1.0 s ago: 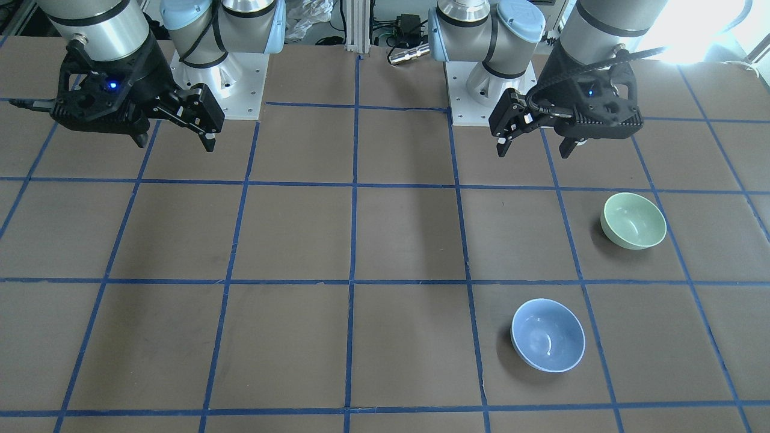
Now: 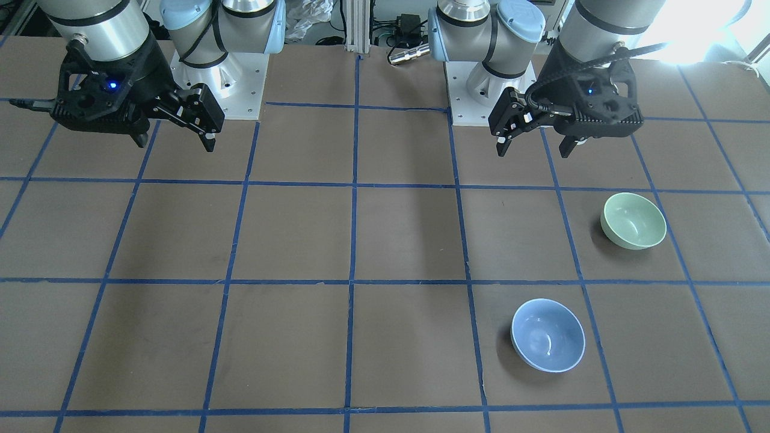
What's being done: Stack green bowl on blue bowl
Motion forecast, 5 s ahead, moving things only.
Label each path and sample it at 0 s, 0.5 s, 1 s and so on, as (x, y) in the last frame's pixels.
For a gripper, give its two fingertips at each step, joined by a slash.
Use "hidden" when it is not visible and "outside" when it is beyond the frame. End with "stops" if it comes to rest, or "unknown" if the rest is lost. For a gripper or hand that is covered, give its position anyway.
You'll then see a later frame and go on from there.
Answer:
green bowl: (633, 221) (633, 221) (633, 221) (633, 221) (633, 221) (633, 221) (632, 221) (637, 223) (639, 246) (610, 290) (581, 312)
right gripper: (500, 155)/(564, 156) (501, 156)/(565, 157) (541, 167)/(600, 169) (604, 183)/(656, 187) (656, 200)/(700, 205) (648, 215)/(687, 221) (647, 223)/(670, 226) (658, 226)/(665, 226) (662, 249)/(670, 249) (635, 288)/(643, 288) (606, 307)/(614, 307)

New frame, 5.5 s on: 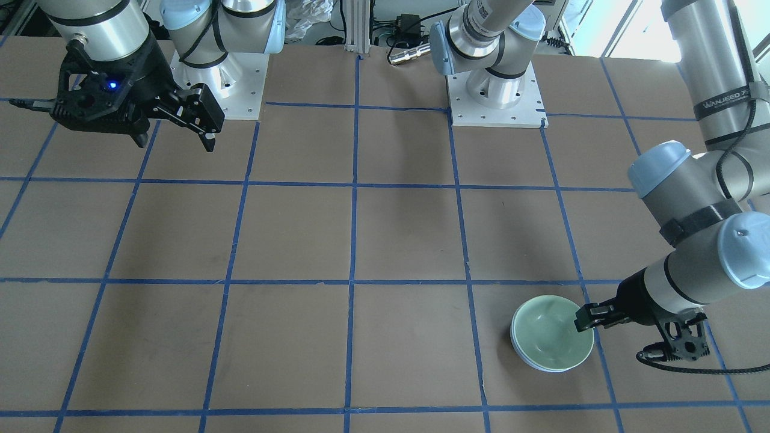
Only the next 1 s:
right gripper: (577, 326)/(586, 326) (559, 276)/(595, 277) (541, 230)/(604, 231)

